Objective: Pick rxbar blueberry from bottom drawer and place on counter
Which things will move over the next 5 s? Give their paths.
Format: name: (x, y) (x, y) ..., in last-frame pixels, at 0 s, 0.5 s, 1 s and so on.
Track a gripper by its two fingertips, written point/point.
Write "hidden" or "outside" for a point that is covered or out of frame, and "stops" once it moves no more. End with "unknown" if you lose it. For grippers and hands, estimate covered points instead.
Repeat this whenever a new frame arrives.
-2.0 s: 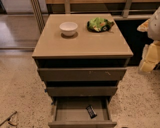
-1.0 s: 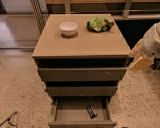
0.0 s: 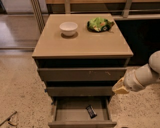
robot gripper: (112, 88)/(113, 91) (112, 90)/(112, 92) (110, 93)/(110, 96) (109, 90)/(109, 91) (107, 90)/(107, 92) (104, 94)/(105, 95) (98, 102)/(98, 104) (93, 110)/(93, 112) (91, 113)/(91, 115) (92, 113)/(91, 115) (92, 111)/(91, 113)

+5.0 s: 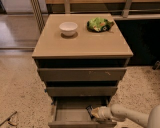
robot gripper: (92, 111)/(91, 113) (92, 108)/(90, 114) (94, 105)/(89, 117) (95, 103)/(89, 118) (94, 104)/(88, 118) (93, 105)/(87, 118) (93, 105)/(87, 116) (92, 107)/(88, 115) (91, 108)/(88, 114) stops

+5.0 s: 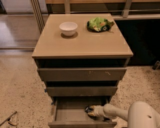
dark blue rxbar snack bar: (91, 112) (90, 113) (89, 113) (88, 113) (86, 110) (84, 105) (84, 104) (84, 98) (83, 86) (82, 77) (82, 75)
robot gripper: (90, 107)/(88, 114) (88, 108)/(87, 115) (87, 109)/(87, 116) (86, 108)/(86, 115) (84, 105)/(84, 113) (82, 101)/(82, 109) (81, 99)/(82, 107) (81, 93)/(81, 102) (81, 81)/(80, 90) (80, 72)/(79, 81) (80, 69)/(78, 79)

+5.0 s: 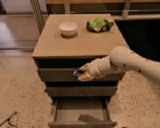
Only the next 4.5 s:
dark blue rxbar snack bar: (82, 75) (79, 60) (78, 54) (79, 51) (80, 47) (83, 45) (85, 45) (85, 46) stops
robot gripper: (80, 69)/(78, 79) (77, 53)/(75, 64) (76, 47)/(73, 58) (77, 45)/(74, 55) (78, 40)/(76, 49) (82, 39)/(79, 47) (84, 40)/(80, 48) (84, 40)/(81, 48) (84, 41)/(81, 49) (83, 41)/(81, 49)

